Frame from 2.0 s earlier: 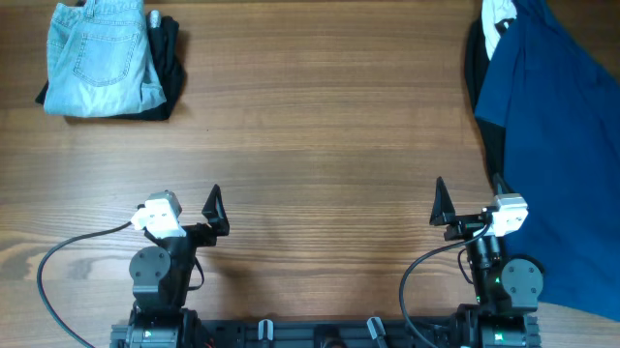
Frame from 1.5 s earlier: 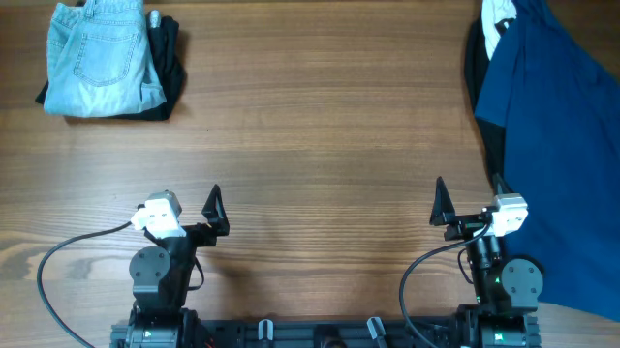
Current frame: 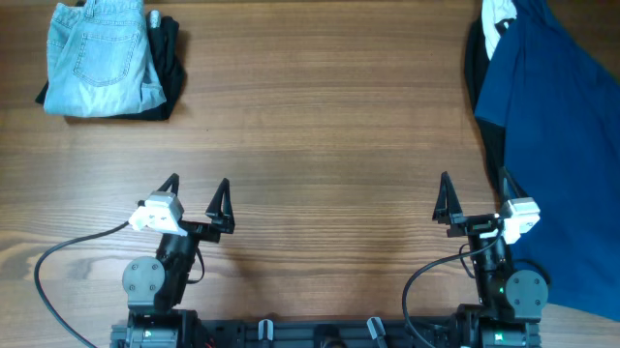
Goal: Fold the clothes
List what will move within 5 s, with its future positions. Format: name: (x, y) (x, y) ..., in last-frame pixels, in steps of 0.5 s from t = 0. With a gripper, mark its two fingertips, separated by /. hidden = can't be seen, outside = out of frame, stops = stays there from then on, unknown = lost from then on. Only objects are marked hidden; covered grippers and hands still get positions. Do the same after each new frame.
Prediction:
blue polo shirt: (559, 159) (559, 159) (559, 159) (559, 159) (559, 159) (559, 159) (555, 163) (547, 169) (472, 177) (368, 198) (361, 196)
robot's left gripper: (178, 175)/(225, 179) (172, 143)/(221, 146) (186, 108)/(232, 104) (194, 107)/(238, 103) (195, 108)/(238, 100) (195, 107)/(238, 98) (194, 102)/(237, 93) (191, 86)/(235, 79) (139, 92)/(181, 75) (121, 100)/(161, 80) (158, 158)/(194, 137)
robot's right gripper: (446, 174)/(499, 168) (460, 127)/(521, 119) (430, 71)/(478, 63) (446, 79)/(487, 85) (478, 104)/(503, 113) (487, 105)/(493, 107) (495, 89)/(495, 89) (411, 53)/(411, 53) (270, 93)/(270, 93) (198, 158)/(228, 126) (409, 111)/(452, 126)

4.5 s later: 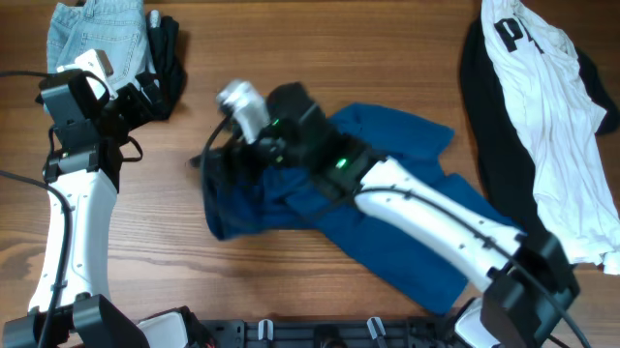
blue polo shirt: (368, 198) (361, 196) (361, 196) (361, 196) (362, 192) (362, 182) (361, 172) (361, 173) (358, 173) (329, 175) (305, 181)
robot's left gripper: (121, 100)/(161, 80) (158, 158)/(194, 137) (169, 192)/(209, 173) (192, 186)/(232, 173) (191, 179)/(232, 166) (173, 169)/(213, 153) (172, 176)/(213, 161) (176, 177)/(211, 166) (216, 178)/(224, 176) (154, 197)/(154, 196) (128, 197)/(150, 179)
robot's right gripper: (198, 158)/(228, 126) (409, 111)/(452, 126) (423, 150)/(466, 165) (425, 129)/(454, 140) (431, 130)/(432, 131) (392, 7)/(392, 8) (367, 39)/(405, 46) (381, 88)/(421, 96) (381, 92)/(420, 100) (382, 95)/(420, 101) (383, 113)/(420, 118)

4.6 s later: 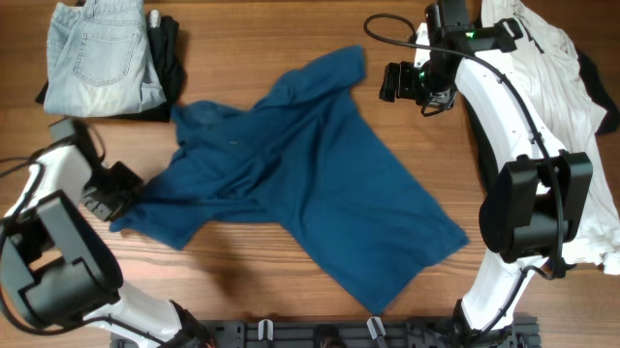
blue polo shirt: (306, 181) (305, 181) (304, 182) (304, 182) (304, 182) (304, 179) (300, 170) (294, 164) (289, 160) stops
robot's left gripper: (136, 205)/(136, 205) (133, 184)/(164, 164) (243, 65)/(280, 70) (327, 59)/(356, 80) (329, 67)/(353, 85) (325, 47)/(325, 47) (283, 11)/(283, 11) (220, 8)/(220, 8) (223, 19)/(224, 19) (223, 34)/(223, 34) (223, 36)/(223, 36)
robot's right gripper: (382, 95)/(420, 101) (380, 113)/(417, 118) (410, 87)/(447, 99) (414, 84)/(451, 96) (414, 83)/(451, 95) (416, 82)/(450, 93) (423, 106)/(460, 117) (418, 150)/(451, 160) (408, 113)/(435, 118) (412, 126)/(439, 132) (409, 124)/(409, 124)

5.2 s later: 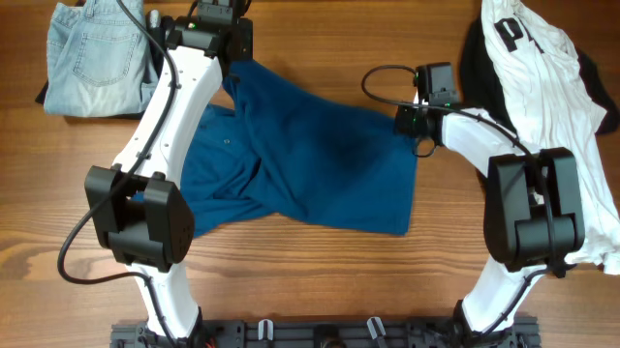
blue polo shirt: (288, 159) (305, 82) (309, 74) (313, 66) (327, 48) (333, 47) (325, 77) (326, 106) (333, 139) (334, 147) (331, 149)
robot's left gripper: (223, 34)/(223, 34) outside outside outside outside outside (195, 59)/(195, 59) (202, 127)/(203, 127) (209, 191)/(209, 191) (234, 143)/(235, 143) (240, 135)/(240, 135)
robot's right gripper: (408, 121)/(409, 121) outside outside outside outside outside (513, 41)/(513, 41) (539, 129)/(539, 129) (498, 208)/(499, 208) (485, 175)/(486, 175) (471, 173)/(472, 173)

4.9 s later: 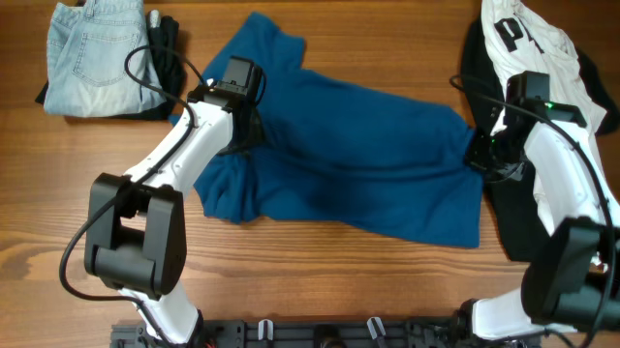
blue polo shirt: (332, 149) (325, 149) (323, 149) (323, 149) (323, 149) (323, 149) (322, 148) (317, 145) (315, 144) (315, 144) (320, 132)
robot's left gripper: (240, 140)/(240, 140) (218, 131)/(218, 131) (189, 135)/(222, 126) (187, 44)/(236, 41) (228, 8)/(266, 12) (244, 23)/(279, 28) (259, 25)/(263, 25) outside (215, 1)/(215, 1) (214, 6)/(215, 6) (194, 24)/(195, 24)
robot's right gripper: (475, 167)/(475, 167) (465, 192)/(465, 192) (456, 188)/(469, 194) (469, 112)/(502, 122) (460, 107)/(493, 113) (459, 106)/(492, 113) (457, 106)/(490, 112) (455, 97)/(486, 102) (434, 105)/(459, 107) (444, 109)/(448, 109) (455, 87)/(455, 87)

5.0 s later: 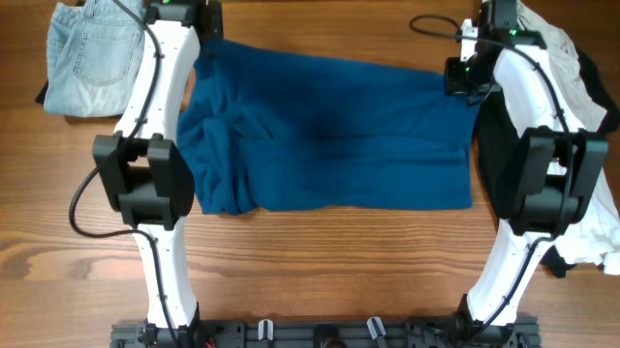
blue polo shirt: (320, 132) (318, 157) (319, 158) (319, 160) (317, 162) (313, 163) (310, 164) (310, 164) (310, 164) (329, 147) (326, 138)
robot's left gripper: (194, 24)/(195, 24) (199, 93)/(199, 93) (199, 116)/(199, 116) (197, 115)/(197, 115) (200, 134)/(201, 134) (203, 129)/(204, 129) (204, 128)/(204, 128) (183, 125)/(228, 119) (183, 121)/(228, 115) (184, 117)/(229, 110) (184, 112)/(229, 105)
robot's right gripper: (455, 87)/(455, 87) (453, 115)/(454, 115) (449, 93)/(450, 93) (456, 115)/(457, 115) (445, 135)/(445, 135) (414, 145)/(414, 145) (425, 173)/(434, 176) (452, 164)/(479, 174) (433, 171)/(458, 177) (463, 130)/(465, 130) (464, 100)/(465, 100)

